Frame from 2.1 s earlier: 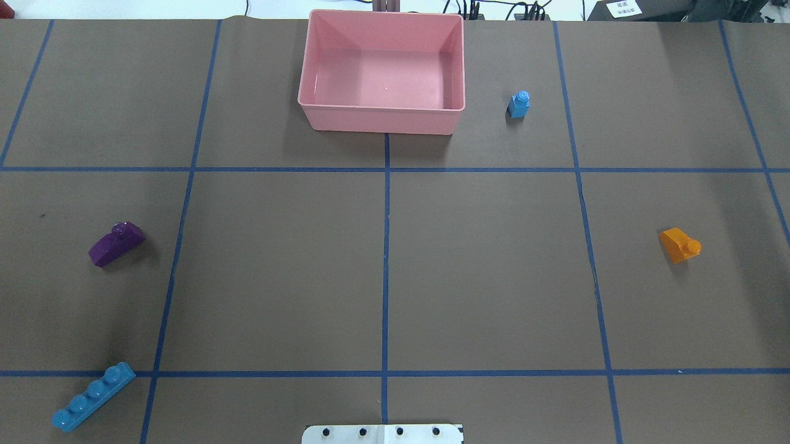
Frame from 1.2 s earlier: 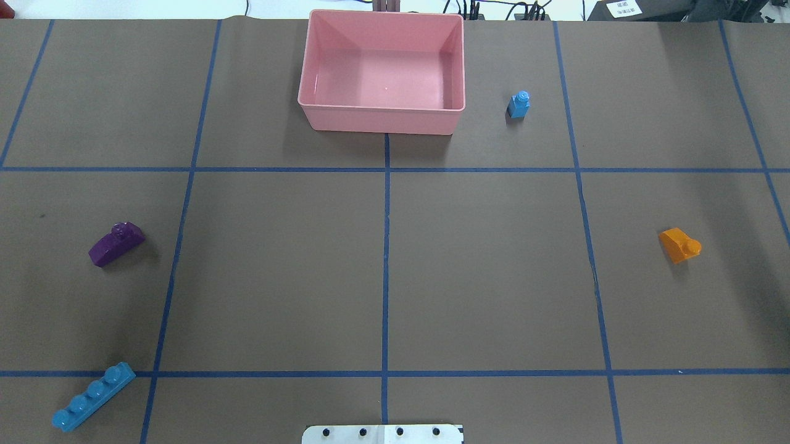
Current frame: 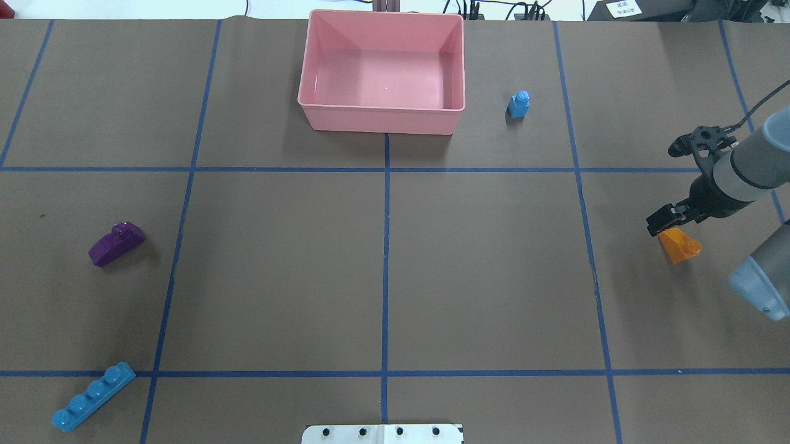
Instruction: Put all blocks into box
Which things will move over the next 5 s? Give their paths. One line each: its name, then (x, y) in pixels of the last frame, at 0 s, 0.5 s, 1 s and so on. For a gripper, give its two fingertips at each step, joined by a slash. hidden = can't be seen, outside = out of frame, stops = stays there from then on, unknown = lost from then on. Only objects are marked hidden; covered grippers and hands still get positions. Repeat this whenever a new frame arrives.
orange block: (680, 245) (680, 245) (680, 245) (680, 245) (681, 209) (682, 155) (665, 100) (578, 43) (512, 8) (483, 3) (440, 2)
robot's left gripper: outside outside outside outside outside outside (29, 176)/(70, 197) (68, 204)/(105, 228) (89, 211)/(122, 235) (101, 220)/(134, 244) (108, 229)/(137, 251)
robot's right gripper: (649, 231)/(690, 219) (668, 249)/(709, 237) (661, 249)/(701, 236) (668, 248)/(686, 243) (689, 225)/(704, 222) (709, 172)/(727, 170) (657, 99)/(676, 99) (564, 37)/(585, 39) (497, 1)/(518, 3) outside outside

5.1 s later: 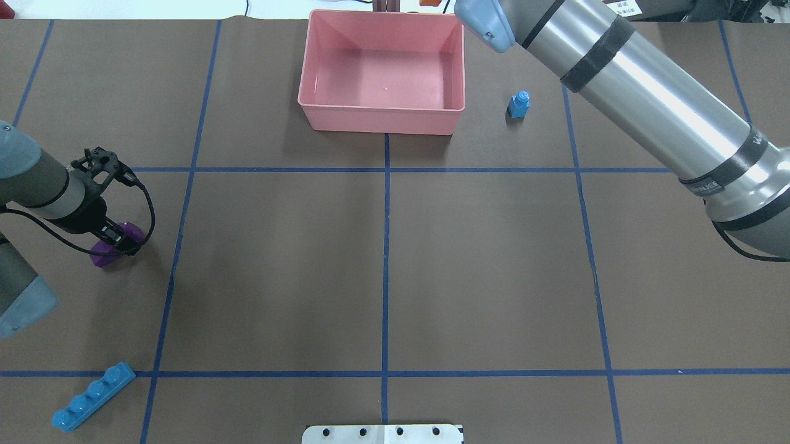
orange block: (430, 1) (410, 6) (398, 27) (399, 65) (404, 90) stops
purple block: (118, 244) (122, 246) (114, 235) (109, 210) (134, 168) (198, 101) (290, 35) (366, 11) (381, 25) (380, 37) (381, 59)
robot's left gripper: (110, 230)/(138, 251) (122, 237)/(134, 246) (116, 225)/(128, 234) (102, 202)/(116, 210) (128, 157)/(143, 162) (189, 92)/(206, 90) (276, 13)/(293, 4) outside (365, 11)/(380, 1) (360, 28)/(375, 19) (358, 37)/(376, 27)
robot's right gripper: outside outside (386, 23)/(403, 21) (385, 52)/(405, 49) (378, 20)/(425, 22) (461, 8)/(512, 7) (511, 47)/(556, 38) (514, 66)/(555, 58) (488, 89)/(527, 81) (495, 99)/(533, 90) (502, 104)/(533, 97)

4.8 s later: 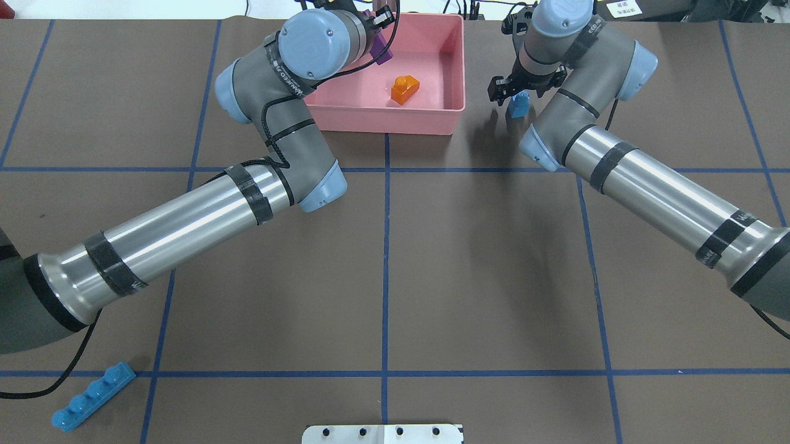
purple block: (379, 46) (384, 80) stops
small blue block: (518, 105) (522, 100) (521, 76) (494, 39) (446, 27) (428, 44) hidden hidden hidden (426, 105) (426, 105)
robot's left gripper: (361, 35)/(376, 27) (349, 37)/(387, 14) (348, 29)/(389, 5) (279, 41)/(325, 26) (196, 103)/(245, 103) (116, 183)/(166, 191) (89, 275)/(136, 291) (91, 337)/(133, 362) (81, 364)/(122, 391) (74, 379)/(113, 407) (79, 385)/(117, 413)
robot's right gripper: (499, 102)/(536, 94) (510, 102)/(525, 99) (509, 77)/(524, 75) (479, 31)/(495, 30) (432, 24)/(449, 22) (412, 48)/(428, 45) (389, 42)/(427, 40) (397, 19)/(447, 21) (437, 10)/(490, 16) (477, 18)/(531, 19) (529, 30)/(585, 26)

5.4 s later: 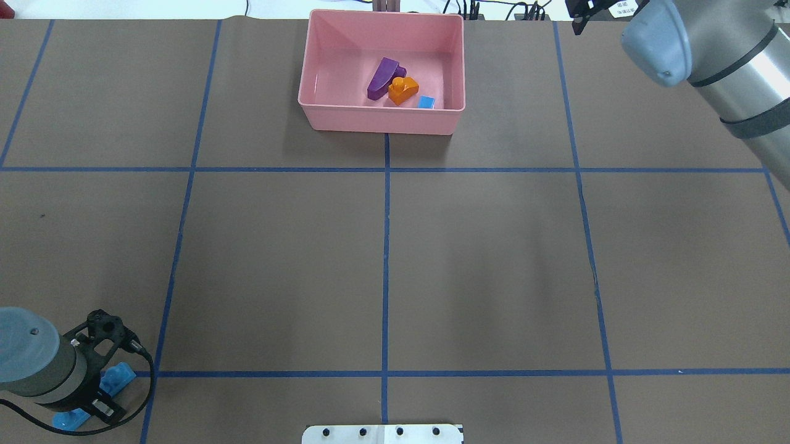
long blue block: (94, 396) (101, 404) (88, 403) (131, 325) (184, 217) (201, 184) (216, 162) (227, 153) (228, 149) (231, 142) (229, 143)
robot's left gripper: (83, 389)/(116, 415) (96, 403)/(110, 415) (81, 403)/(96, 415) (128, 319)/(145, 327) (183, 211)/(201, 216) (197, 186)/(214, 190) (212, 166)/(230, 169) (222, 157)/(240, 160) (222, 153)/(241, 157) (225, 146)/(243, 150) (223, 147)/(242, 151)
robot's right gripper: (575, 32)/(632, 23) (631, 27)/(689, 13) (672, 40)/(729, 24) (726, 106)/(782, 89) (784, 188)/outside outside outside outside outside outside outside

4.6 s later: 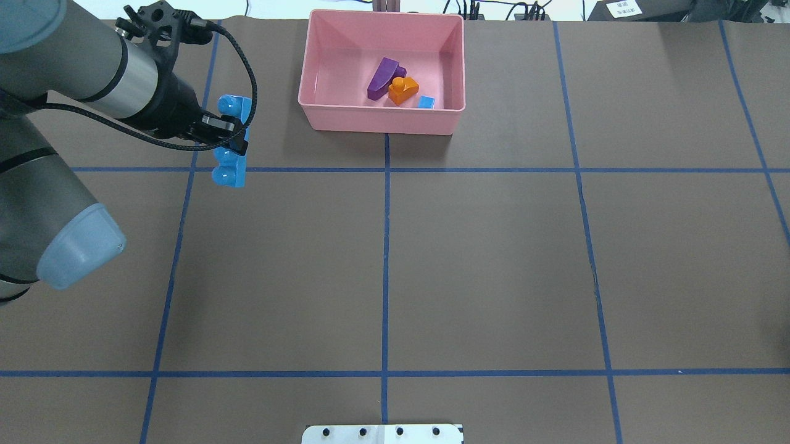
long blue block: (231, 141) (229, 143) (227, 145) (227, 146) (227, 146) (226, 146) (229, 147) (291, 110) (359, 58) (343, 71) (326, 84)
robot's left gripper: (225, 146)/(244, 149) (222, 147)/(241, 151) (221, 149)/(239, 153) (220, 149)/(239, 154) (220, 148)/(239, 153) (219, 149)/(238, 154) (222, 150)/(240, 154) (287, 116)/(304, 117) (351, 64)/(368, 62) (352, 38)/(368, 35) (319, 55)/(360, 50)
robot's right gripper: outside outside outside outside outside outside outside outside outside outside (758, 81)/(780, 80)

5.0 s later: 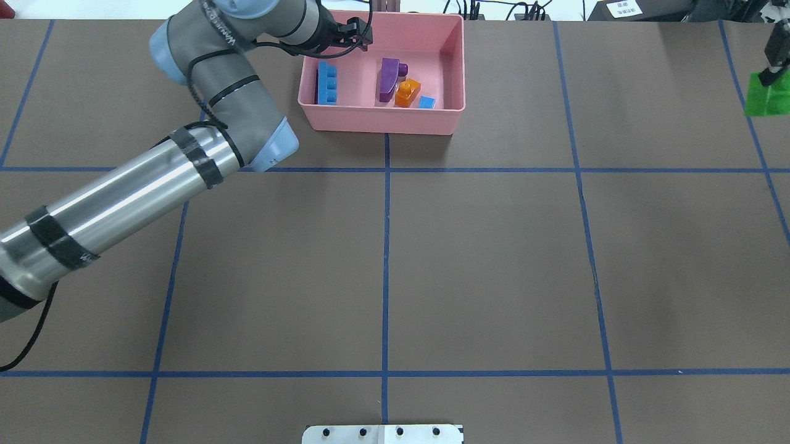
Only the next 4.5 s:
green block: (770, 94) (632, 28) (496, 26) (427, 66) (366, 101) (358, 101) stops
robot's left gripper: (322, 53)/(362, 48) (253, 77)/(296, 70) (169, 79)/(215, 69) (102, 84)/(150, 79) (48, 92)/(98, 96) outside/(18, 113) outside outside outside outside
robot's right gripper: (763, 86)/(785, 85) (611, 6)/(632, 7) (486, 16)/(504, 17) (409, 48)/(426, 48) (391, 34)/(431, 35) outside (599, 8)/(647, 6) (695, 88)/(739, 83) outside outside

